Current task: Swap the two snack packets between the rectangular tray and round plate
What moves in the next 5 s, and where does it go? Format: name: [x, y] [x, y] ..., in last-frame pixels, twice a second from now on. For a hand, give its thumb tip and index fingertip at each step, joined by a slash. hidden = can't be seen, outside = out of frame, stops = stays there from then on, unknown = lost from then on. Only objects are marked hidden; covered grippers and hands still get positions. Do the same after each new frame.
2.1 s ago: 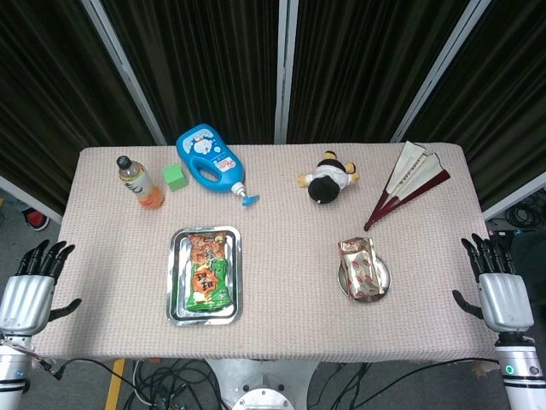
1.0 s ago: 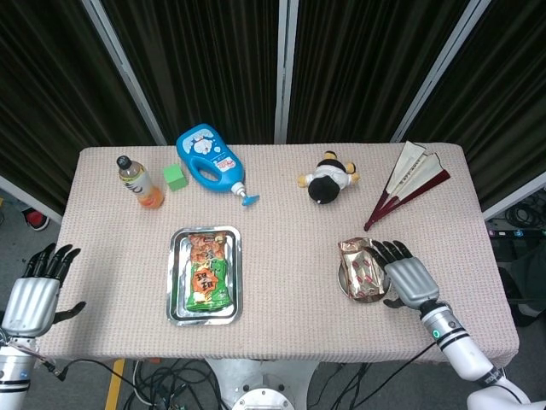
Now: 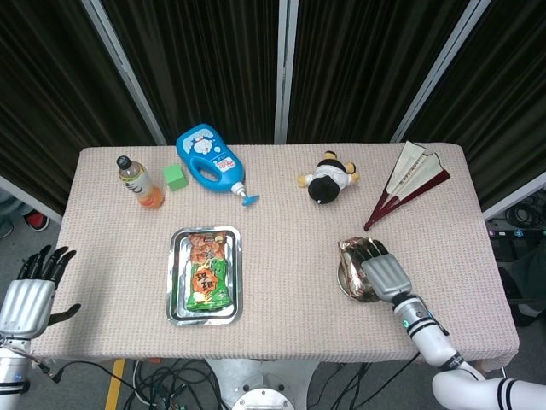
gold foil snack packet: [361, 269] [360, 266] [327, 269] [276, 283] stops
left robot hand: [80, 306]/[75, 251] [80, 306]/[75, 251] [78, 304]/[72, 249] [67, 308]/[59, 255] [74, 307]/[69, 253] [115, 301]/[121, 249] [173, 302]/[191, 252] [192, 298]/[215, 246] [202, 297]/[224, 249] [204, 294]/[225, 251] [214, 285]/[226, 254]
right robot hand: [363, 296]/[348, 248] [360, 291]/[350, 251] [337, 294]/[317, 256] [288, 304]/[264, 272] [296, 300]/[264, 256] [347, 273]/[329, 219] [422, 261]/[432, 198] [439, 262]/[454, 200] [443, 263]/[459, 201] stops

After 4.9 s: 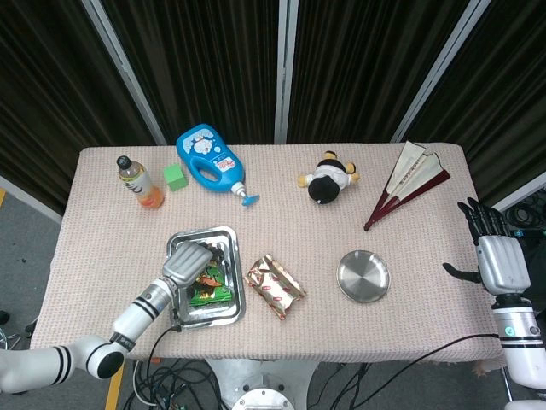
gold foil snack packet: [275, 286] [275, 286] [275, 286] [276, 285] [276, 285] [276, 285] [276, 285] [276, 285] [275, 285] [264, 291] [263, 290]
green and orange snack packet: [207, 278] [226, 257] [267, 241] [281, 237] stops
left robot hand: [210, 289]/[222, 259] [231, 269]/[242, 236] [266, 251]/[283, 220] [272, 251]/[300, 207] [253, 261]/[282, 214] [245, 307]/[282, 286] [258, 319]/[299, 301] [264, 312]/[301, 294] [268, 309]/[301, 294] [274, 308]/[298, 299] [269, 307]/[288, 295]
right robot hand: [444, 265]/[458, 203] [448, 265]/[465, 203] [464, 264]/[489, 202] [467, 265]/[494, 205] [462, 263]/[486, 203] [470, 259]/[498, 199] [479, 261]/[508, 200] [471, 261]/[497, 201] stops

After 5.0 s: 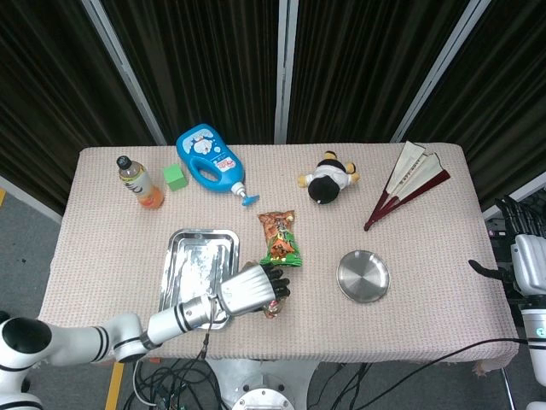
gold foil snack packet: [263, 290] [212, 267] [202, 261] stops
green and orange snack packet: [280, 240] [280, 240] [280, 240] [280, 240] [280, 240] [281, 242] [284, 244] [288, 245] [308, 243] [359, 265] [369, 276]
left robot hand: [269, 307]/[288, 295] [223, 282]/[241, 263] [189, 272]/[208, 242] [136, 274]/[156, 229] [105, 293]/[110, 239] [94, 294]/[94, 239] [90, 295]/[88, 239] [90, 295]/[88, 239] [87, 294]/[86, 238] [91, 295]/[90, 239] [92, 296]/[91, 240]
right robot hand: [469, 261]/[495, 200] [460, 260]/[483, 199] [449, 260]/[466, 198] [420, 260]/[423, 199] [338, 256]/[315, 204] [295, 255]/[271, 215] [290, 255]/[266, 218] [292, 255]/[272, 225] [313, 252]/[293, 218] [364, 277]/[346, 241] [376, 279]/[353, 234]

